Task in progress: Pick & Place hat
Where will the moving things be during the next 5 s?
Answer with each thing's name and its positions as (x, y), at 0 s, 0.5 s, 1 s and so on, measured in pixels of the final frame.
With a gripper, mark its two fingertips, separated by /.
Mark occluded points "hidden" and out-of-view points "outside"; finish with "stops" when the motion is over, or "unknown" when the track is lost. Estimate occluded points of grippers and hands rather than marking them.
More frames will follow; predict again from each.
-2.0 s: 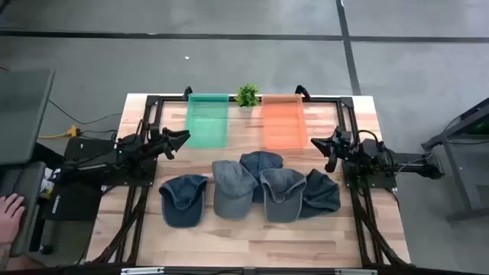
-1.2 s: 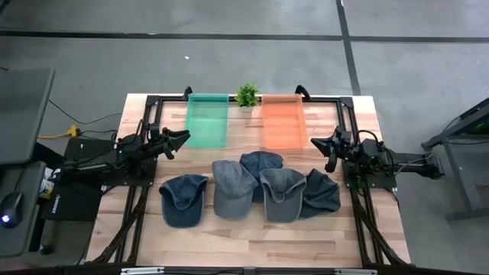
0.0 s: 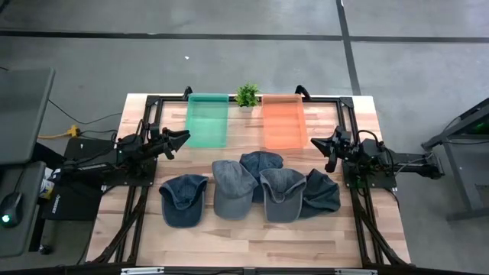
robot's right gripper: (311, 140)/(311, 140) (311, 140)/(311, 140) (311, 140)/(311, 140) (311, 140)/(311, 140) (311, 140)/(311, 140) (311, 140)/(311, 140) (311, 140)/(311, 140) (311, 140)/(311, 140) (311, 140)/(311, 140) (310, 141)/(311, 141) (310, 150)/(310, 150)

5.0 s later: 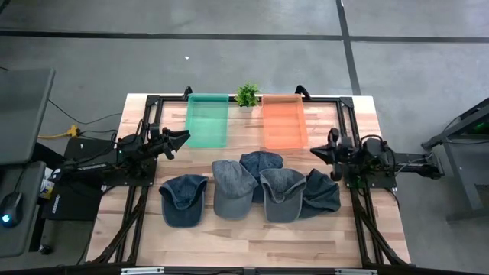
robot's right gripper: (310, 150)/(310, 150) (310, 156)/(309, 152) (308, 161)/(307, 155) (312, 175)/(308, 168) (312, 186)/(303, 177) (308, 184)/(298, 178) (301, 195)/(291, 189) (300, 192)/(291, 185) (300, 192)/(291, 184) (299, 193)/(293, 187) (297, 193)/(296, 192)

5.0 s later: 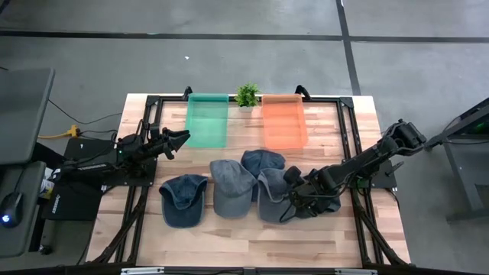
gray cap with dented crown: (279, 195) (279, 196) (278, 189) (285, 165) (292, 140) (297, 122) (296, 115) (287, 115) (286, 116) stops
robot's right gripper: (297, 193)/(296, 192) (298, 195)/(297, 194) (299, 186)/(299, 186) (305, 167)/(305, 167) (309, 141)/(309, 140) (317, 118)/(317, 118) (312, 112)/(312, 112) (301, 113)/(301, 113) (299, 115)/(299, 114) stops

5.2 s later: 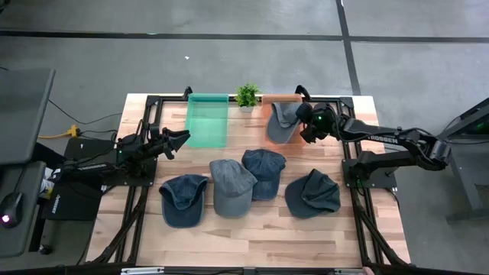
robot's right gripper: (300, 119)/(297, 115) (299, 115)/(295, 112) (300, 112)/(297, 107) (300, 126)/(297, 122) (296, 131)/(292, 127) (290, 130)/(286, 127) (291, 132)/(288, 128) (289, 132)/(289, 132) stops

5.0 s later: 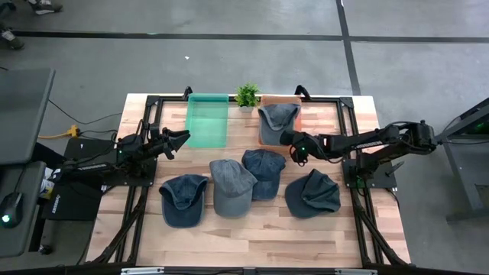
robot's left gripper: (189, 132)/(190, 135) (189, 132)/(190, 135) (189, 132)/(190, 135) (189, 132)/(190, 135) (189, 132)/(190, 135) (189, 132)/(190, 135) (189, 132)/(190, 135) (189, 132)/(190, 135) (188, 130)/(189, 134) (197, 146)/(196, 153) (212, 172)/(211, 181)
robot's right gripper: (289, 133)/(287, 133) (290, 129)/(286, 128) (295, 122)/(290, 119) (304, 111)/(300, 107) (309, 113)/(311, 107) (299, 144)/(305, 136) (293, 171)/(296, 160) (292, 175)/(295, 164) (293, 173)/(295, 162) (292, 170)/(295, 160) (293, 166)/(297, 156)

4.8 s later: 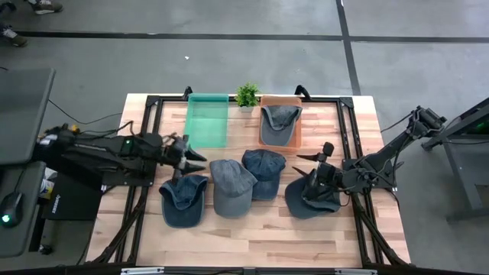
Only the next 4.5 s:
robot's left gripper: (208, 162)/(206, 170) (216, 184)/(216, 193) (227, 203)/(227, 212) (231, 214)/(231, 222) (231, 217)/(231, 225) (229, 215)/(228, 223) (232, 205)/(231, 220) (233, 199)/(233, 215) (232, 201)/(232, 213) (231, 206)/(231, 207)

